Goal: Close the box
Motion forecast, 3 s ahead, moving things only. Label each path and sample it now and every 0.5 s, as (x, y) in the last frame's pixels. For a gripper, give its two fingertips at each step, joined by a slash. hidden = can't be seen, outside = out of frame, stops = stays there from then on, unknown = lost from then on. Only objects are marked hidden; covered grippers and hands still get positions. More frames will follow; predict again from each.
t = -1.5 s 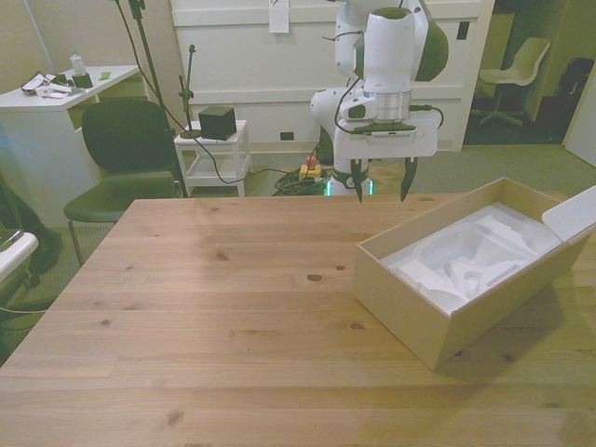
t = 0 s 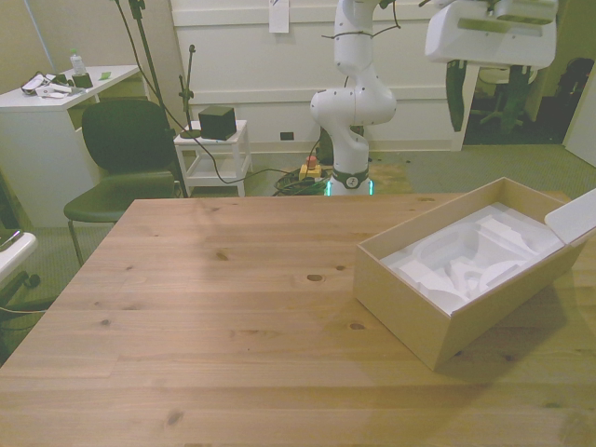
cardboard box with hinged lid: (472, 264) (472, 264) (472, 264) (472, 264) (472, 264) (473, 261) (475, 250)
gripper: (466, 126)/(511, 128) (525, 107)/(566, 114) outside outside outside outside (518, 152)/(568, 156)

